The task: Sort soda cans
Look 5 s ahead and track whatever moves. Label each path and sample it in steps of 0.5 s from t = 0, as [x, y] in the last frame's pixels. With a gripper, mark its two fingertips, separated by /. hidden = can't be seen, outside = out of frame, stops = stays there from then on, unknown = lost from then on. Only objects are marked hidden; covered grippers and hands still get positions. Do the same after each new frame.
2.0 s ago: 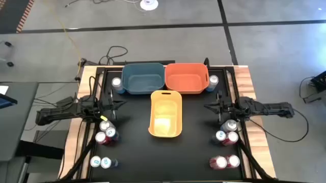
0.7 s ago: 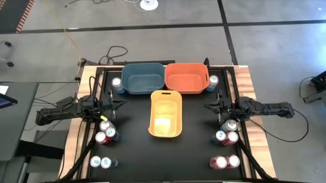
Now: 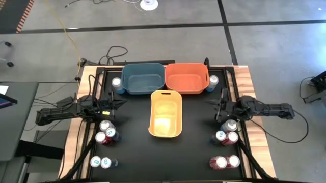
light blue soda can: [118, 85] [118, 85] [118, 85] [118, 85] [118, 85] [118, 85] [117, 81] [120, 68] [134, 70] [136, 76] [137, 76]
left gripper: [127, 101]/[127, 100] [123, 97]/[122, 94] [123, 91]/[119, 84] [120, 90]/[118, 82] [116, 91]/[122, 84] [116, 91]/[123, 83] [116, 87]/[122, 79] [117, 75]/[123, 68] [131, 77]/[138, 70] [135, 82]/[141, 74] [136, 83]/[143, 75]
right gripper: [205, 102]/[205, 101] [214, 95]/[214, 93] [210, 92]/[212, 88] [203, 88]/[208, 80] [199, 86]/[205, 77] [199, 86]/[204, 79] [199, 88]/[203, 81] [199, 88]/[203, 81] [198, 89]/[203, 82] [197, 92]/[202, 85] [197, 92]/[201, 85]

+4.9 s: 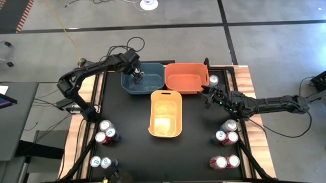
light blue soda can: [212, 83] [212, 83] [212, 83] [212, 83] [212, 83] [212, 83] [212, 83] [211, 85] [210, 91] [209, 97] [195, 102]
left gripper: [137, 83]/[143, 75] [134, 82]/[142, 74] [133, 80]/[139, 72] [143, 86]/[140, 75] [146, 90]/[143, 78] [146, 92]/[144, 80] [147, 91]/[145, 79] [148, 92]/[146, 80] [154, 95]/[153, 82] [160, 97]/[159, 84] [167, 102]/[167, 88]
right gripper: [197, 92]/[201, 85] [197, 90]/[202, 84] [200, 86]/[204, 79] [206, 89]/[206, 78] [209, 91]/[207, 80] [210, 91]/[208, 80] [211, 90]/[208, 81] [210, 90]/[208, 83] [210, 97]/[207, 89] [210, 103]/[205, 96] [198, 108]/[194, 99]

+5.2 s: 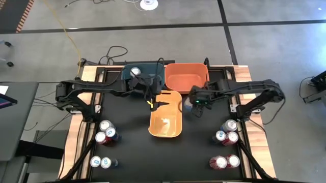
light blue soda can: [189, 103] [171, 100] [165, 100] [164, 100] [162, 86] [149, 83] [139, 80] [139, 82] stops
left gripper: [170, 104]/[170, 90] [171, 106]/[171, 92] [171, 106]/[171, 93] [169, 104]/[169, 95] [166, 92]/[165, 82] [154, 87]/[150, 79] [145, 84]/[139, 77] [145, 86]/[139, 78] stops
right gripper: [193, 110]/[189, 101] [173, 106]/[172, 97] [166, 106]/[165, 97] [166, 106]/[165, 97] [166, 101]/[166, 88] [167, 98]/[167, 86] [166, 96]/[167, 84] [158, 92]/[162, 80] [146, 85]/[150, 73] [143, 87]/[146, 75] [140, 89]/[142, 76]

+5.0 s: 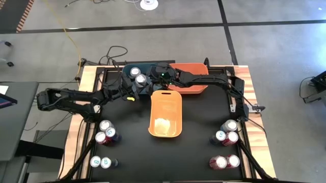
light blue soda can: [141, 83] [141, 83] [141, 83] [141, 83] [141, 82] [140, 82] [138, 83] [137, 84] [136, 85] [140, 87] [148, 88]
left gripper: [147, 87]/[141, 79] [147, 87]/[141, 79] [147, 87]/[141, 79] [147, 87]/[141, 79] [146, 87]/[140, 78] [146, 88]/[138, 77] [137, 87]/[129, 75] [129, 84]/[121, 73] stops
right gripper: [140, 89]/[142, 76] [140, 89]/[142, 77] [139, 89]/[141, 77] [139, 89]/[140, 78] [138, 88]/[139, 78] [137, 88]/[138, 79] [136, 88]/[137, 80] [134, 89]/[136, 81] [133, 90]/[135, 81] [133, 89]/[136, 79] [133, 86]/[138, 75]

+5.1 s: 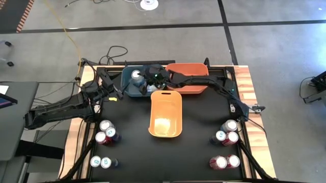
yellow plastic bin: [166, 114] [166, 114] [166, 114] [167, 115] [168, 114] [166, 113] [162, 113] [162, 117] [163, 123] stops
left gripper: [129, 83]/[121, 73] [135, 87]/[130, 77] [133, 86]/[128, 76] stops
right gripper: [133, 85]/[138, 74] [157, 85]/[153, 75] [153, 89]/[150, 79] [149, 93]/[147, 83] [149, 93]/[147, 83] [149, 92]/[147, 82] [152, 91]/[149, 81] [154, 95]/[151, 85] [154, 97]/[151, 87] [154, 93]/[151, 84] [151, 96]/[150, 86]

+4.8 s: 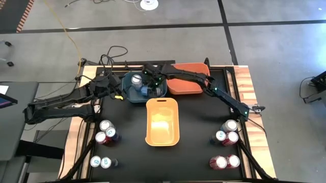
light blue soda can: [151, 91] [152, 91] [153, 99] [154, 98] [154, 98] [155, 95] [156, 90] [156, 89] [156, 91] [156, 93] [156, 94]
yellow plastic bin: [162, 122] [162, 122] [162, 129] [163, 130] stops
left gripper: [131, 85]/[125, 76] [131, 85]/[125, 76] [131, 86]/[125, 76] [131, 86]/[125, 76] [131, 86]/[125, 77] [131, 86]/[125, 77] [131, 86]/[125, 77] [131, 86]/[125, 77] [131, 86]/[125, 77] [133, 88]/[127, 77] [137, 91]/[132, 80]
right gripper: [151, 96]/[150, 86] [152, 97]/[150, 86] [153, 104]/[151, 94] [153, 103]/[152, 93] [154, 102]/[153, 92] [155, 100]/[154, 90] [155, 95]/[155, 86] [156, 95]/[154, 85] [156, 96]/[155, 87] [156, 98]/[155, 89] [156, 100]/[154, 89]

